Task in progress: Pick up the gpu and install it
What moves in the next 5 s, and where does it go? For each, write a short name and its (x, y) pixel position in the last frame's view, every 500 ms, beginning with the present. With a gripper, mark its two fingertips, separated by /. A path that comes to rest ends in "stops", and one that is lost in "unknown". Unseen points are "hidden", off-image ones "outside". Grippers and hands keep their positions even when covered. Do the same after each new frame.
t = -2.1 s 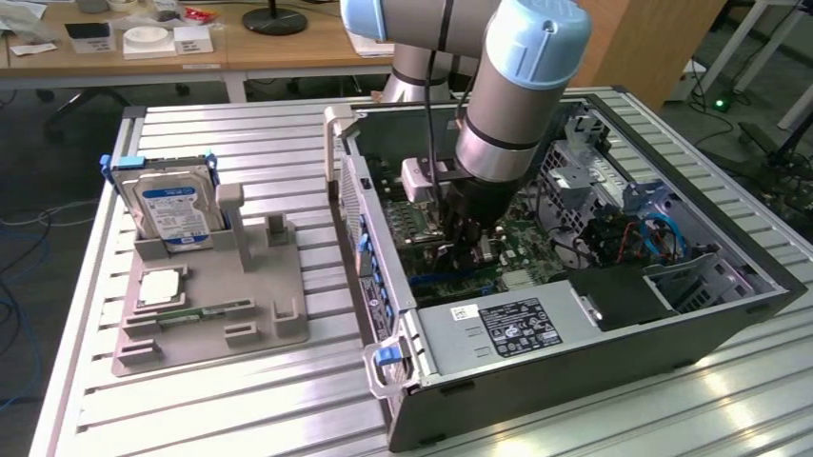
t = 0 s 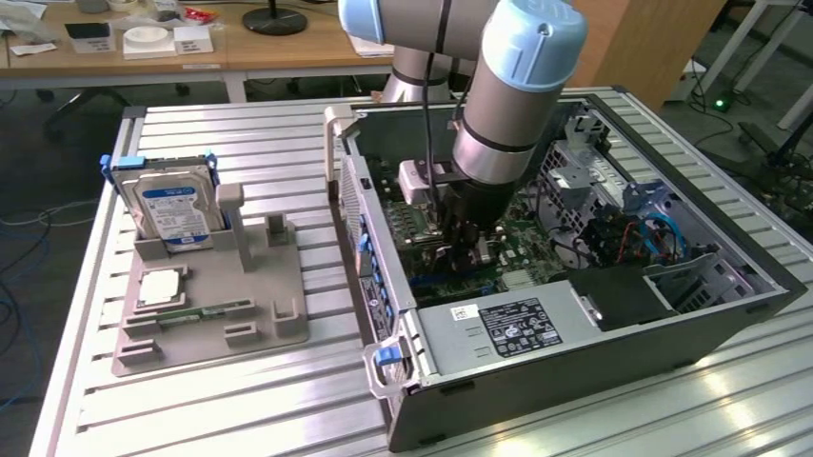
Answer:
gripper: (446, 262)/(451, 273) (445, 263)/(450, 275) (444, 266)/(449, 277) (444, 266)/(449, 277) (444, 266)/(449, 277) (443, 263)/(449, 279) (444, 256)/(452, 276) (447, 246)/(455, 265) (450, 234)/(458, 254) (451, 232)/(459, 251) (453, 237)/(457, 247)

